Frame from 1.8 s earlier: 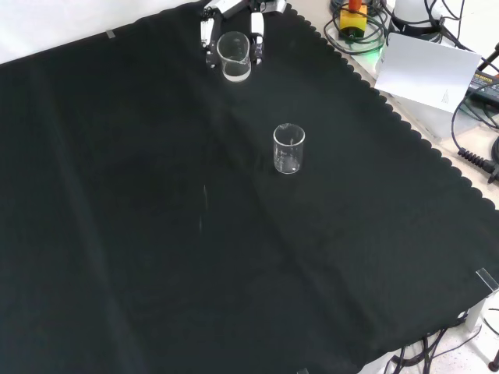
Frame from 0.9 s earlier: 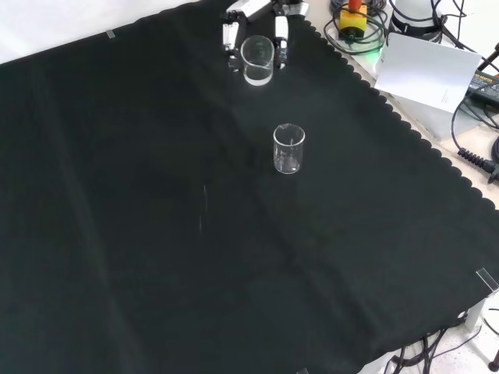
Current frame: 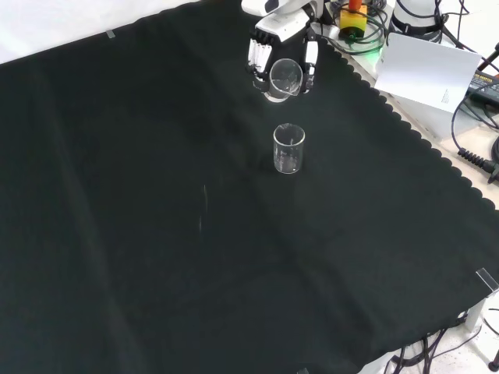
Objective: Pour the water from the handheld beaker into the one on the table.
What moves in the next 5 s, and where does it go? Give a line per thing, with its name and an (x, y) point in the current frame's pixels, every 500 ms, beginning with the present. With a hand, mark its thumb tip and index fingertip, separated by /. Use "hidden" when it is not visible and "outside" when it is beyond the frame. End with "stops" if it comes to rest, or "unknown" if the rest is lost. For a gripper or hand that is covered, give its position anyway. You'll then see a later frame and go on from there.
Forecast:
clear glass beaker: (283, 80) (273, 83) (262, 83) (254, 85) (260, 90) (266, 95) (271, 100) (273, 103) stops
white five-fingered robot hand: (306, 89)/(264, 87) (296, 92)/(254, 90) (285, 94)/(244, 91) (277, 96)/(238, 93) (285, 100)/(245, 98) (292, 104)/(252, 104) (296, 109)/(257, 109) (297, 112)/(259, 113) stops

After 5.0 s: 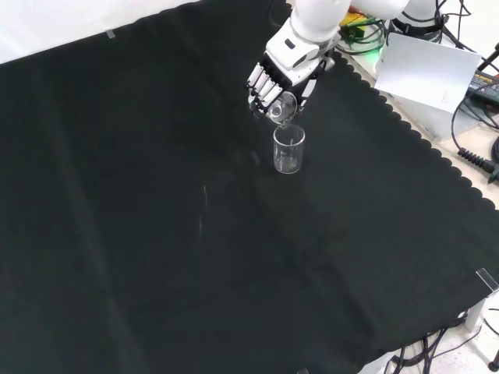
white five-fingered robot hand: (298, 114)/(261, 115) (302, 115)/(265, 118) (303, 115)/(266, 118) (303, 115)/(267, 118) (303, 115)/(267, 118) (301, 115)/(265, 119) (300, 115)/(264, 120) (301, 114)/(266, 120) (302, 113)/(268, 120) stops

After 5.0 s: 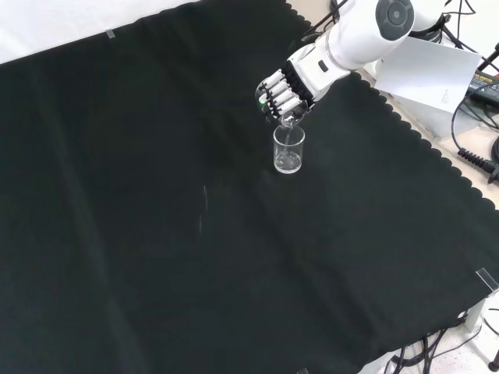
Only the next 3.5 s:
clear glass beaker: (281, 104) (281, 103) (282, 102) (282, 102) (282, 102) (280, 99) (277, 96) (275, 92)
white five-fingered robot hand: (304, 112)/(271, 121) (304, 112)/(271, 121) (304, 113)/(274, 122) (304, 113)/(274, 122) (303, 113)/(274, 122) (302, 110)/(270, 117) (301, 105)/(265, 109) (300, 101)/(261, 102)

